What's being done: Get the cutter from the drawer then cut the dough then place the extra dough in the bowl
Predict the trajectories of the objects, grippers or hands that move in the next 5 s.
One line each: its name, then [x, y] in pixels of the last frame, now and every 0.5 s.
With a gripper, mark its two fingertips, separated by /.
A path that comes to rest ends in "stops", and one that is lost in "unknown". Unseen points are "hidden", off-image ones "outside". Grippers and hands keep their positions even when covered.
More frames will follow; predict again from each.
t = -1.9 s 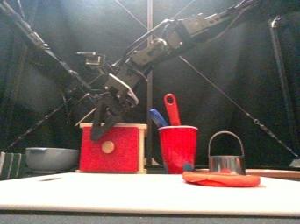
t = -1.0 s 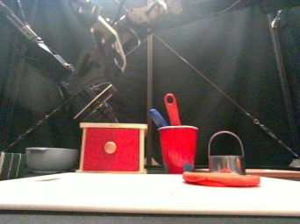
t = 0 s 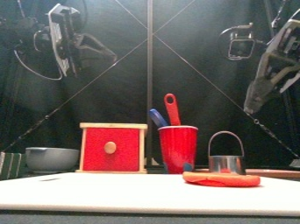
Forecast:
round metal cutter: [227, 158] [227, 158] [227, 158] [227, 158] [225, 158] [224, 159] [222, 159] [218, 144] [214, 128] [211, 126] [208, 132]
robot's left gripper: [113, 62]/[112, 51] [137, 86]/[139, 67] [138, 88]/[141, 69] [138, 92]/[141, 73] [138, 94]/[141, 75] [138, 95]/[141, 76] [138, 95]/[141, 77] [138, 95]/[141, 77] [138, 95]/[141, 77] [138, 97]/[141, 80] [139, 102]/[143, 85]
robot's right gripper: [249, 95]/[241, 115] [231, 107]/[228, 124] [236, 113]/[232, 131] [239, 128]/[236, 138] [230, 127]/[228, 137] [226, 127]/[225, 138] [230, 133]/[230, 144] [230, 137]/[230, 143] [217, 108]/[215, 116] [222, 70]/[215, 85] [209, 79]/[203, 95]

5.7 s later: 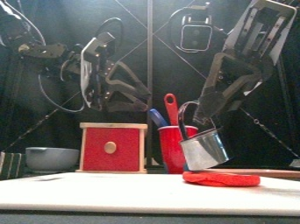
round metal cutter: [203, 142] [209, 151] [209, 145] [213, 146] [216, 145] [211, 141] [214, 146] [217, 151] stops
robot's left gripper: [139, 104]/[143, 87] [139, 103]/[143, 87] [139, 106]/[143, 90] [138, 107]/[142, 90] [138, 107]/[142, 91] [138, 109]/[142, 93] [138, 109]/[142, 93] [138, 109]/[142, 93] [138, 109]/[142, 93] [139, 106]/[140, 93] [139, 108]/[137, 97]
robot's right gripper: [209, 92]/[202, 110] [225, 100]/[215, 119] [220, 101]/[213, 118] [227, 107]/[219, 121] [222, 102]/[214, 114] [221, 98]/[213, 111] [230, 104]/[220, 117] [234, 109]/[223, 124] [247, 101]/[228, 123] [277, 94]/[265, 121] [278, 122]/[268, 148]

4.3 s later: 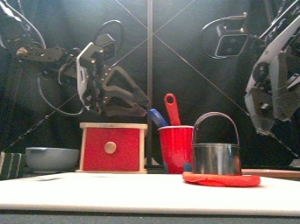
robot's left gripper: [138, 108]/[141, 93] [139, 103]/[138, 92] [138, 113]/[137, 103] [138, 115]/[137, 104] [148, 111]/[145, 101] [159, 112]/[148, 100] [171, 116]/[163, 106] [180, 121]/[171, 110] [181, 121]/[172, 108] [182, 124]/[173, 112] [185, 125]/[176, 113]
robot's right gripper: [281, 96]/[259, 121] [280, 103]/[270, 131] [267, 114]/[256, 139] [249, 91]/[240, 114] [257, 88]/[250, 113] [250, 86]/[247, 109] [245, 94]/[245, 115] [242, 96]/[242, 116] [233, 101]/[236, 120] [231, 103]/[234, 122] [228, 107]/[233, 124]

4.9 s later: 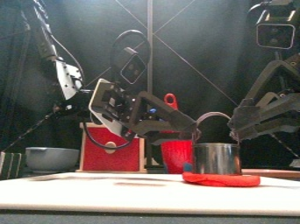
round metal cutter: [217, 151] [217, 151] [217, 151] [216, 151] [216, 152] [215, 155] [215, 157] stops
robot's left gripper: [184, 123]/[175, 111] [187, 129]/[179, 119] [186, 130]/[179, 122] [186, 131]/[179, 123] [185, 137]/[179, 130] [185, 148]/[179, 141] [183, 153]/[177, 147] [181, 159]/[177, 154] [181, 161]/[177, 157] [181, 161]/[177, 156] [183, 149]/[178, 142]
robot's right gripper: [229, 107]/[233, 124] [227, 108]/[232, 125] [227, 111]/[232, 127] [227, 117]/[230, 126] [228, 123]/[231, 132] [227, 129]/[230, 137] [228, 134]/[231, 142] [229, 138]/[232, 146] [229, 143]/[233, 151] [229, 144]/[233, 151] [225, 137]/[231, 150]

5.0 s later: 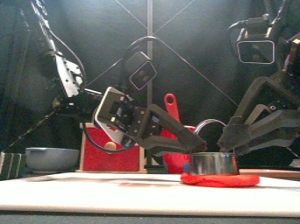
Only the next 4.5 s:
round metal cutter: [214, 158] [215, 158] [215, 157] [215, 157] [215, 158] [215, 158] [215, 157] [214, 152] [208, 140] [200, 131]
flat red dough: [220, 180] [221, 180] [221, 179] [221, 179] [221, 179] [221, 179] [221, 179] [220, 174] [214, 162] [207, 156]
robot's left gripper: [183, 149]/[178, 142] [170, 148]/[164, 141] [169, 137]/[161, 127] [173, 141]/[167, 133] [174, 151]/[170, 145] [175, 155]/[171, 149] [175, 156]/[173, 152] [174, 159]/[172, 155] stops
robot's right gripper: [225, 137]/[231, 150] [221, 132]/[227, 146] [207, 119]/[214, 135] [199, 117]/[206, 133] [202, 120]/[208, 135] [202, 120]/[208, 135] [204, 123]/[208, 133] [197, 109]/[201, 121] [191, 100]/[196, 112] [186, 93]/[191, 104]

